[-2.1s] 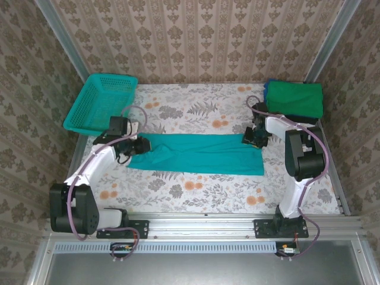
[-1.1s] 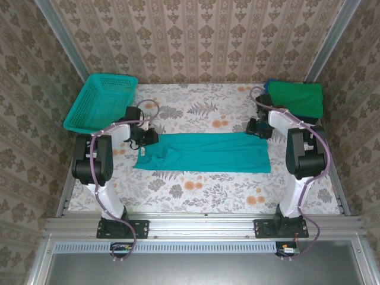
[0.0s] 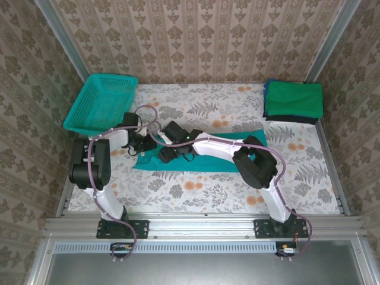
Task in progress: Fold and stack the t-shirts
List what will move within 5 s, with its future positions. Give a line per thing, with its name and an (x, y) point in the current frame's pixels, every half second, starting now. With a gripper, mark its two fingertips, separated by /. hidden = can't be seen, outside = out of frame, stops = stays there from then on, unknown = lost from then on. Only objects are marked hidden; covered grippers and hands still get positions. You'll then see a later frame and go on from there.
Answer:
teal t-shirt: (203, 153) (203, 153) (203, 153) (203, 153) (203, 153) (203, 153) (203, 153) (203, 153) (206, 147) (207, 143) (206, 142)
robot's left gripper: (155, 147)/(156, 146) (154, 146)/(154, 146) (153, 146)/(153, 146) (152, 146)/(153, 146) (152, 145)/(152, 145) (152, 144)/(152, 144) (150, 142)/(151, 142) (162, 149)/(163, 149) (167, 139)/(167, 139) (167, 123)/(167, 123) (167, 166)/(167, 166)
robot's right gripper: (163, 156)/(173, 149) (167, 160)/(173, 154) (171, 157)/(172, 156) (178, 167)/(181, 162) (175, 159)/(181, 153) (172, 163)/(177, 158) (174, 166)/(180, 159) (206, 141)/(214, 137) (220, 152)/(229, 150) (224, 144)/(235, 142) (231, 138)/(241, 137)

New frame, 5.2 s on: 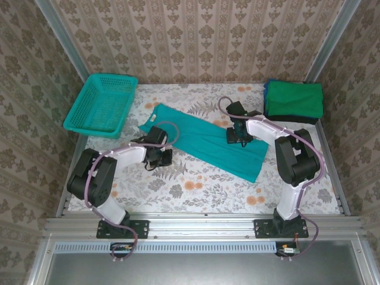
teal t-shirt: (206, 142) (206, 142) (202, 144) (202, 143) (201, 142) (194, 146) (192, 147) (192, 147) (191, 148) stops
robot's left gripper: (169, 162)/(169, 162) (169, 161)/(169, 161) (172, 147)/(172, 147) (170, 132)/(170, 132) (177, 118)/(178, 118) (166, 111)/(170, 111) (175, 180)/(182, 181) (174, 192)/(184, 194) (179, 193)/(181, 193) (173, 196)/(175, 196) (171, 197)/(178, 196)
robot's right gripper: (232, 140)/(242, 139) (232, 149)/(243, 149) (224, 158)/(234, 158) (220, 155)/(231, 155) (224, 160)/(234, 159) (203, 181)/(214, 180) (221, 182)/(233, 181) (222, 191)/(233, 191) (221, 189)/(230, 189) (219, 188)/(227, 188) (215, 195)/(223, 194)

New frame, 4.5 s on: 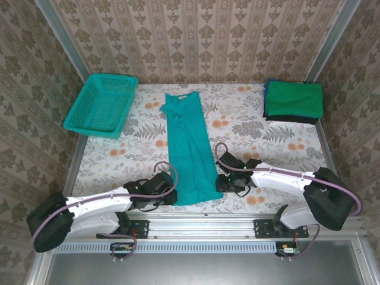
teal t-shirt: (189, 150) (189, 150) (188, 149) (186, 133) (186, 127) (186, 127) (186, 126) (189, 130) (193, 139) (194, 144) (194, 145)
robot's left gripper: (173, 196)/(175, 196) (171, 197)/(178, 197) (176, 194)/(176, 194) (168, 152)/(168, 152) (169, 132)/(169, 132) (165, 128)/(168, 127) (167, 129)/(169, 129) (176, 157)/(178, 157) (179, 171)/(182, 170) (171, 157)/(177, 156) (165, 157)/(170, 156)
robot's right gripper: (219, 188)/(227, 188) (215, 195)/(223, 194) (214, 188)/(215, 188) (204, 145)/(204, 145) (201, 126)/(202, 126) (200, 120)/(206, 120) (191, 122)/(197, 122) (193, 128)/(200, 128) (200, 151)/(208, 151) (201, 146)/(209, 145) (198, 150)/(206, 149)

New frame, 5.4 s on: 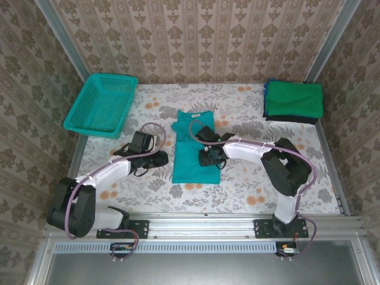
teal t-shirt: (196, 148) (196, 148) (196, 148) (196, 148) (196, 148) (196, 148) (196, 148) (193, 147) (191, 136) (191, 131) (189, 127)
robot's left gripper: (161, 160)/(166, 159) (162, 166)/(168, 165) (181, 162)/(184, 162) (178, 163)/(181, 162) (170, 180)/(180, 180) (172, 180)/(180, 180) (183, 178)/(186, 178) (179, 173)/(179, 173) (169, 141)/(169, 141) (174, 120)/(174, 120) (171, 112)/(174, 111)
robot's right gripper: (203, 161)/(211, 160) (207, 154)/(215, 153) (207, 151)/(215, 151) (214, 161)/(223, 161) (212, 178)/(222, 178) (213, 179)/(223, 178) (214, 179)/(218, 179) (217, 173)/(218, 173) (204, 136)/(205, 136) (208, 125)/(208, 125) (207, 115)/(211, 116)

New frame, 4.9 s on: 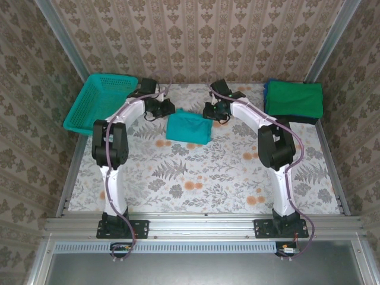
teal t-shirt: (189, 127) (189, 125) (189, 126) (189, 127) (190, 129) (192, 130) (184, 136) (169, 146) (164, 149) stops
robot's left gripper: (173, 112)/(175, 112) (168, 106)/(172, 105) (175, 141)/(177, 140) (173, 119)/(176, 119) (178, 116)/(180, 115) (174, 110)/(178, 110) (177, 141)/(181, 141) (160, 159)/(164, 158) (149, 139)/(166, 137) (193, 106)/(211, 109) (214, 104)/(230, 106)
robot's right gripper: (206, 116)/(209, 116) (202, 112)/(207, 112) (202, 118)/(210, 120) (193, 126)/(199, 126) (199, 140)/(205, 140) (204, 132)/(214, 132) (195, 139)/(202, 138) (192, 138)/(205, 136) (286, 107)/(307, 118) (315, 112)/(327, 129) (307, 105)/(317, 120)

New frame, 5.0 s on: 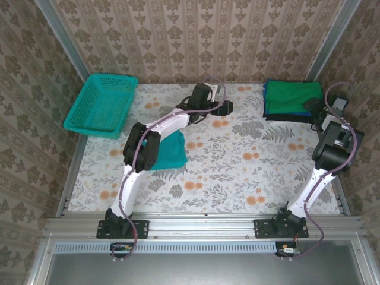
green-topped stack of folded shirts: (293, 102) (293, 102) (293, 102) (280, 103) (250, 106) (229, 110) (225, 114) stops
robot's left gripper: (214, 104)/(230, 106) (209, 106)/(225, 107) (204, 110)/(220, 110) (199, 111)/(214, 111) (184, 111)/(199, 109) (169, 113)/(185, 110) (149, 117)/(167, 114) (131, 132)/(148, 126) (124, 148)/(142, 140) (132, 155)/(146, 148) (132, 159)/(146, 152)
robot's right gripper: (307, 105)/(317, 120) (310, 106)/(319, 122) (310, 97)/(318, 112) (296, 98)/(305, 110) (258, 104)/(270, 110) (234, 116)/(247, 120) (251, 109)/(266, 113) (247, 115)/(261, 119) (252, 117)/(266, 120) (181, 151)/(195, 146) (174, 151)/(187, 149)

